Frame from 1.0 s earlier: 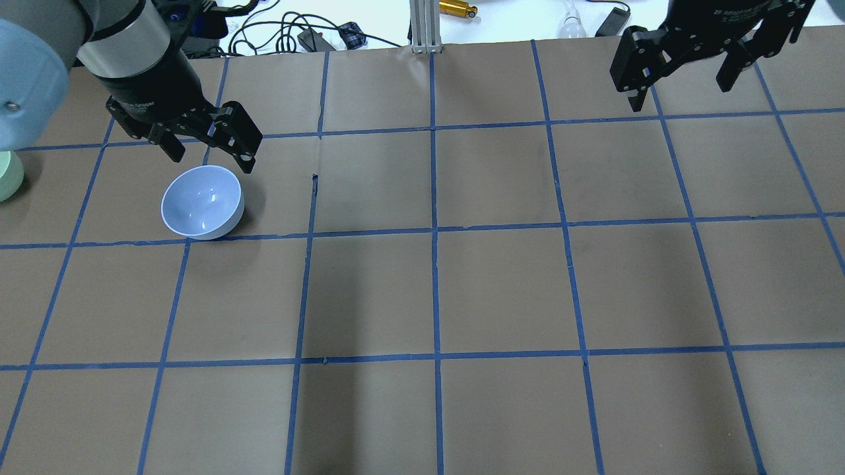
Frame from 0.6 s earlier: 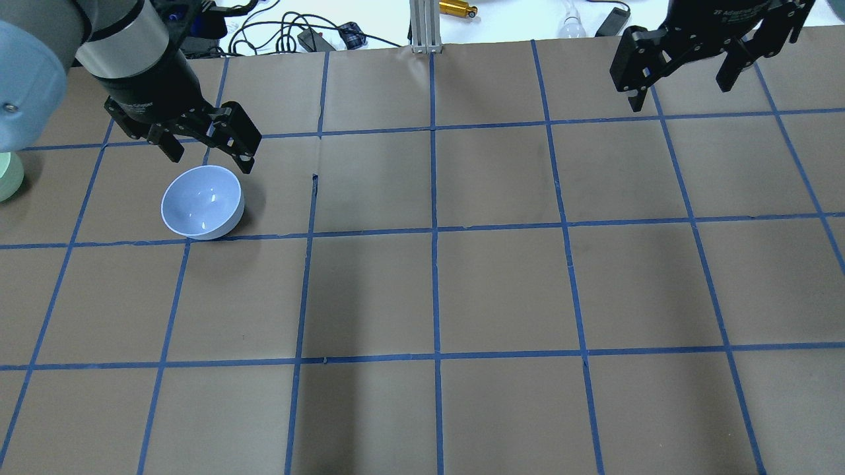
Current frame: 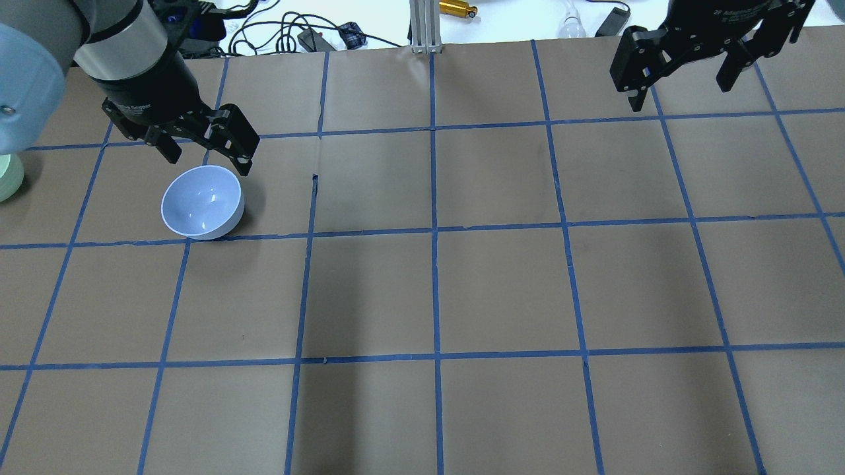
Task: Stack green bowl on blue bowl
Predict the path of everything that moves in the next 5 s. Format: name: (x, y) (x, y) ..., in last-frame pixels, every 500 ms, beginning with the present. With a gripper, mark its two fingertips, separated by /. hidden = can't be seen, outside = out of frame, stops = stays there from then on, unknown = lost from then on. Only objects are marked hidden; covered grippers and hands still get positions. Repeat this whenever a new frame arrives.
robot's left gripper: (181, 159)/(246, 169) (159, 169)/(221, 179) (78, 180)/(126, 196) (11, 186)/(45, 211) outside outside outside outside outside outside outside

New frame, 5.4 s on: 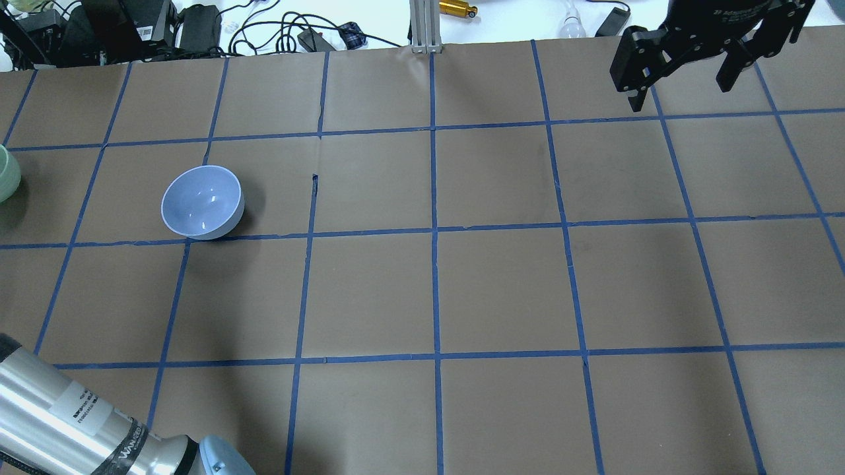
green bowl: (3, 174) (4, 170) (28, 145) (96, 142) (161, 159) (189, 175) (198, 191) (202, 199) stops
robot's left gripper: outside outside (3, 172)/(2, 174) (84, 179)/(83, 181) (151, 194)/(151, 197) (181, 218)/(181, 221) (184, 222)/(184, 225) (183, 198)/(182, 230) (200, 144)/(221, 191) (219, 126)/(267, 157) (202, 152)/(265, 162)

